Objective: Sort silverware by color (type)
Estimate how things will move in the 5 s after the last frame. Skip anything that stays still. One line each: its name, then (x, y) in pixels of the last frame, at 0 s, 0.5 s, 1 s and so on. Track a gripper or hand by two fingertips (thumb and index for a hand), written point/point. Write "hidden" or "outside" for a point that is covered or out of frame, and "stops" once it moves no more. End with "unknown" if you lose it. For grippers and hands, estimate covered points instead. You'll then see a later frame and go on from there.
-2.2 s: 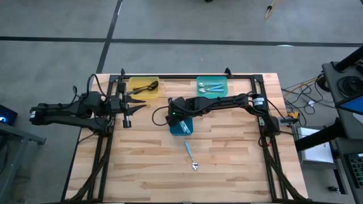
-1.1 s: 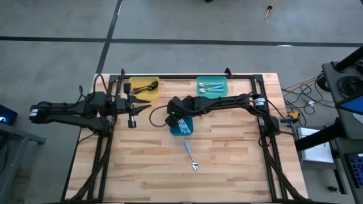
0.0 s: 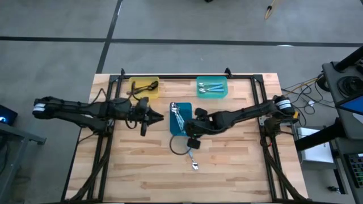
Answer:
spoon with light blue handle: (191, 156) (191, 156) (191, 156) (191, 156) (191, 156) (191, 156) (192, 157) (193, 154) (193, 148) (194, 142) (184, 124)
robot's left gripper: (163, 117)/(163, 118) (170, 141)/(170, 142) (181, 161)/(181, 162) (188, 166)/(188, 168) (192, 159)/(191, 163) (192, 154)/(191, 159) (192, 155)/(191, 160) (193, 158)/(193, 159) (196, 154)/(196, 155) (195, 142)/(195, 142) (183, 121)/(183, 121)
robot's right gripper: (188, 129)/(188, 128) (194, 141)/(194, 140) (200, 161)/(200, 159) (205, 167)/(204, 165) (208, 167)/(207, 165) (207, 167)/(207, 165) (206, 169)/(206, 167) (205, 171)/(204, 169) (206, 169)/(205, 167) (210, 156)/(210, 154) (206, 133)/(207, 131)

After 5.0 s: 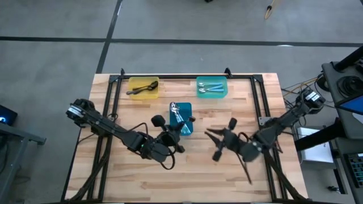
spoon with light blue handle: (184, 124) (183, 121) (183, 117) (184, 116) (186, 116) (195, 120) (198, 125) (195, 127) (192, 123) (188, 116) (187, 114)
robot's left gripper: (183, 121)/(183, 121) (182, 118)/(182, 118) (182, 113)/(182, 113) (183, 113)/(183, 113) (184, 113)/(185, 115) (191, 125)/(192, 131) (196, 126)/(197, 132) (201, 130)/(201, 134) (199, 121)/(200, 121) (193, 107)/(193, 108) (192, 106)/(193, 107)
robot's right gripper: (206, 133)/(207, 131) (195, 121)/(197, 116) (189, 116)/(193, 108) (185, 113)/(188, 107) (187, 110)/(187, 110) (196, 120)/(196, 119) (196, 125)/(196, 125) (194, 127)/(194, 127) (192, 120)/(193, 115) (196, 112)/(199, 104) (189, 112)/(193, 105)

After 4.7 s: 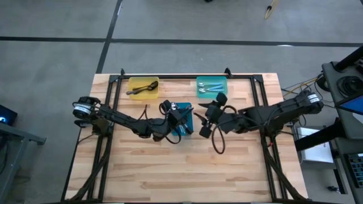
spoon with light blue handle: (187, 114) (187, 114) (188, 114) (188, 113) (190, 104) (194, 95) (200, 89) (205, 83) (207, 86) (209, 88) (210, 89)
human hand: outside outside outside outside outside outside outside (231, 203)/(231, 198) (232, 199)/(231, 192) (232, 195)/(230, 187) (232, 195)/(230, 186)
robot's left gripper: (192, 106)/(193, 107) (193, 107)/(194, 108) (194, 109)/(194, 109) (193, 107)/(196, 111) (181, 104)/(185, 110) (161, 93)/(165, 99) (150, 76)/(155, 80) (145, 67)/(150, 70) stops
robot's right gripper: (195, 112)/(199, 105) (188, 112)/(192, 105) (189, 109)/(190, 107) (190, 108)/(190, 108) (191, 103)/(191, 102) (194, 87)/(194, 87) (195, 75)/(195, 75) (204, 80)/(204, 80) (209, 83)/(209, 83) (209, 86)/(209, 85) (209, 87)/(209, 87)

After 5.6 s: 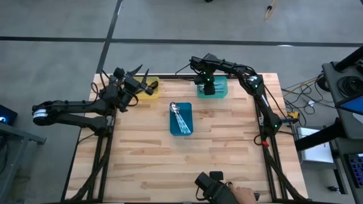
robot's left gripper: (143, 65)/(148, 68) (145, 67)/(150, 71) (159, 108)/(160, 114) (149, 114)/(149, 118) (138, 113)/(138, 114) (138, 114)/(138, 114) (139, 115)/(139, 115) (143, 117)/(143, 117) (144, 111)/(144, 111) stops
robot's right gripper: (209, 89)/(209, 87) (206, 89)/(206, 87) (196, 101)/(196, 100) (205, 109)/(205, 108) (213, 108)/(213, 108) (218, 108)/(218, 107) (223, 110)/(223, 110) (226, 111)/(227, 110) (228, 109)/(228, 108) (229, 106)/(229, 106) (228, 119)/(228, 119)

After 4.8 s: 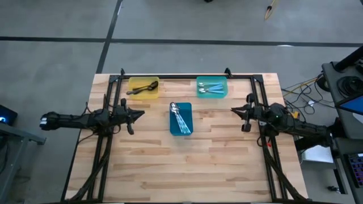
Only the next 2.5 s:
robot's right gripper: (229, 111)/(229, 110) (229, 123)/(228, 122) stops

